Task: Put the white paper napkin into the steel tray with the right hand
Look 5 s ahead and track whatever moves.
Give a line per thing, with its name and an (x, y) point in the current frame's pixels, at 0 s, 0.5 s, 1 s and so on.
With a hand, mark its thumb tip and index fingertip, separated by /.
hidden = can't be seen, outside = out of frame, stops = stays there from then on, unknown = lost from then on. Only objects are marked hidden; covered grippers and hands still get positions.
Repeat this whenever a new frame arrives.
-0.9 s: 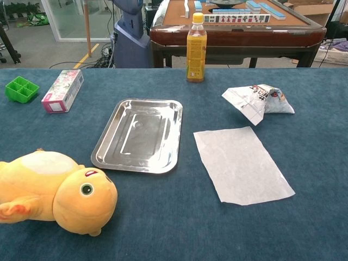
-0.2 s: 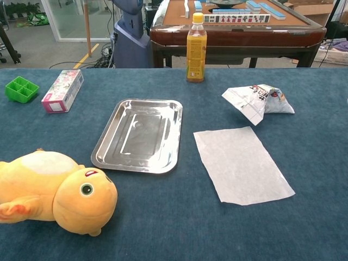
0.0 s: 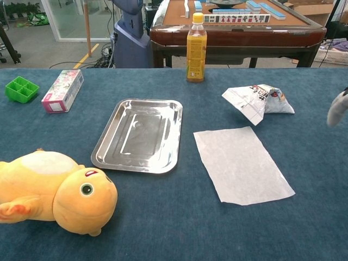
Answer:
white paper napkin: (241, 165) (241, 165) (241, 165) (240, 164) (232, 162) (224, 158) (215, 147) (190, 104) (163, 103) (151, 126) (146, 132)
five-fingered robot hand: (347, 155)/(331, 124) (332, 176)/(297, 146) (307, 181)/(277, 155) (290, 182)/(261, 158) (276, 180)/(252, 160) (260, 167)/(249, 159) (244, 141)/(242, 138) (210, 79)/(207, 73) (183, 82)/(180, 77) (176, 120)/(174, 117) (173, 131)/(170, 128)

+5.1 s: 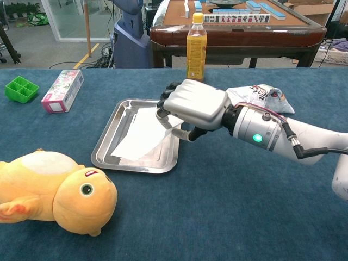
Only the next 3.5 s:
white paper napkin: (146, 132) (136, 131) (138, 133) (140, 135) stops
five-fingered robot hand: (172, 132)/(170, 128) (163, 129)/(160, 127) (166, 134)/(164, 130) (169, 140)/(162, 130) (172, 142)/(161, 129) (176, 138)/(164, 123) (207, 116)/(192, 96) (282, 88)/(266, 55)

